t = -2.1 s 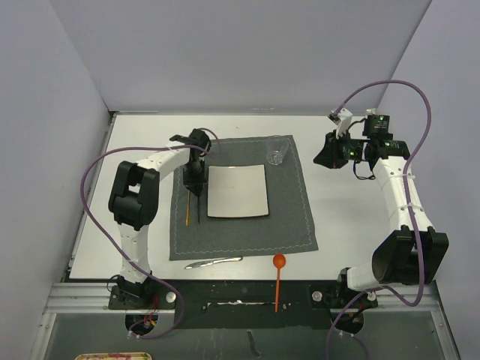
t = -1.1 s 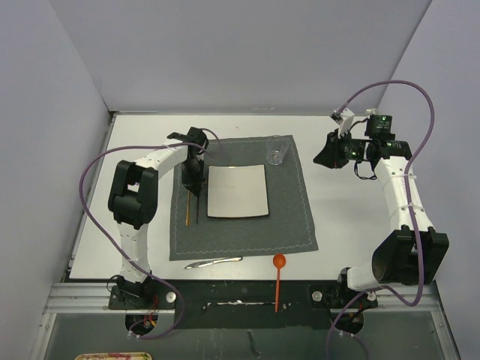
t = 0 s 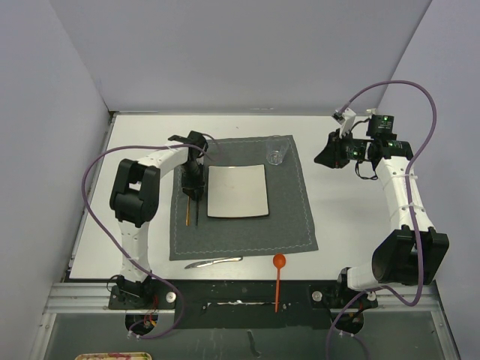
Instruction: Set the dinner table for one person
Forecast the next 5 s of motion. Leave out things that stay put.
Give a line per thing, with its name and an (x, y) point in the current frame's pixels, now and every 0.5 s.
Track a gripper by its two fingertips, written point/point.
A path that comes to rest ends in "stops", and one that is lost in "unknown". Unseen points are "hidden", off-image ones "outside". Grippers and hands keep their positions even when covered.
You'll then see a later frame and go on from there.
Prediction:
robot's left gripper: (195, 199)/(201, 199) (194, 199)/(202, 198) (193, 193)/(201, 193) (194, 184)/(195, 184) (189, 187)/(190, 188) (183, 195)/(186, 198) (168, 195)/(173, 201) (161, 195)/(167, 200) (148, 186)/(155, 190) stops
robot's right gripper: (314, 160)/(316, 159) (315, 159)/(317, 158) (315, 159)/(317, 158) (315, 159)/(316, 158) (303, 181)/(306, 179) (299, 214)/(303, 206) (298, 236)/(299, 227) (297, 252)/(297, 242) (287, 251)/(287, 243) (282, 254)/(282, 249) (279, 258)/(279, 253)

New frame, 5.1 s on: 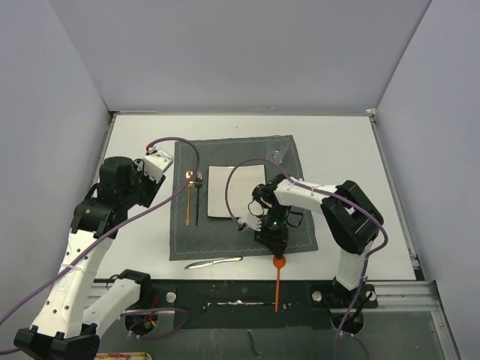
orange spoon: (278, 279) (278, 280) (278, 280) (278, 281) (278, 281) (274, 277) (272, 256) (275, 233) (277, 212) (274, 208) (276, 206)
robot's right gripper: (279, 258)/(279, 254) (278, 258)/(278, 254) (279, 258)/(279, 255) (278, 258)/(279, 255) (280, 258)/(280, 256) (277, 254)/(277, 253) (273, 237)/(273, 236) (278, 211)/(278, 209) (281, 191)/(281, 190) (277, 184)/(277, 183) (279, 186)/(279, 185)

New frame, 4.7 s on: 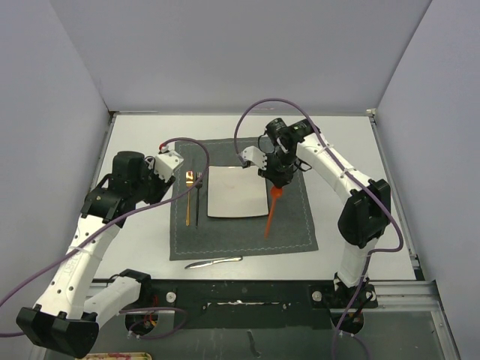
orange spoon: (273, 208) (279, 205) (280, 201) (279, 197) (278, 193) stops
robot's left gripper: (158, 183)/(165, 190) (158, 183)/(165, 190) (156, 182)/(164, 189) (158, 185)/(165, 192) (159, 186)/(166, 193) (159, 187)/(167, 193) (160, 187)/(167, 194) (161, 188)/(168, 195) (162, 189)/(169, 196) (163, 189)/(170, 196) (163, 176)/(171, 182)
robot's right gripper: (278, 187)/(278, 185) (282, 186)/(282, 184) (281, 180)/(281, 178) (278, 174)/(278, 173) (277, 173)/(277, 171) (276, 172)/(276, 171) (276, 169)/(276, 168) (276, 170)/(277, 168) (277, 170)/(277, 167) (277, 170)/(277, 167) (265, 169)/(266, 165)

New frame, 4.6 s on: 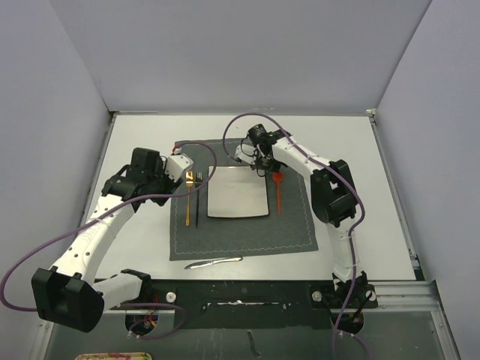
silver knife: (214, 263) (214, 263) (214, 263) (214, 263) (214, 263) (214, 263) (212, 264) (210, 267) (208, 268) (206, 263) (206, 254)
robot's left gripper: (163, 188)/(169, 195) (166, 176)/(174, 182) (150, 163)/(159, 168) (116, 156)/(127, 161) (101, 167)/(114, 173) (102, 168)/(116, 174) (110, 168)/(122, 175) (112, 171)/(125, 178) (117, 170)/(128, 177) (119, 169)/(130, 177) (122, 163)/(133, 171)
robot's right gripper: (276, 170)/(276, 167) (261, 186)/(262, 182) (247, 244)/(246, 240) (230, 266)/(228, 262) (221, 263)/(219, 258) (219, 264)/(218, 259) (218, 265)/(216, 261) (217, 265)/(216, 262) (214, 268)/(213, 265) (213, 262)/(212, 259) (210, 254)/(209, 251)

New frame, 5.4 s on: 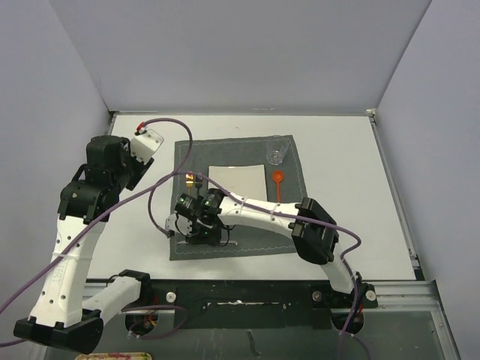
silver knife: (207, 242) (232, 209) (261, 185) (287, 182) (294, 183) (291, 189) stops
robot's left gripper: (124, 161)/(135, 169) (126, 159)/(138, 167) (133, 158)/(144, 166) (138, 154)/(149, 162) (142, 153)/(152, 160) (144, 153)/(154, 161) (145, 155)/(154, 163) (147, 154)/(156, 162) (148, 155)/(157, 163) stops
robot's right gripper: (213, 244)/(213, 241) (238, 206)/(240, 204) (263, 186)/(265, 184) (287, 187)/(289, 187) (293, 186)/(296, 186) (290, 193)/(293, 193) stops

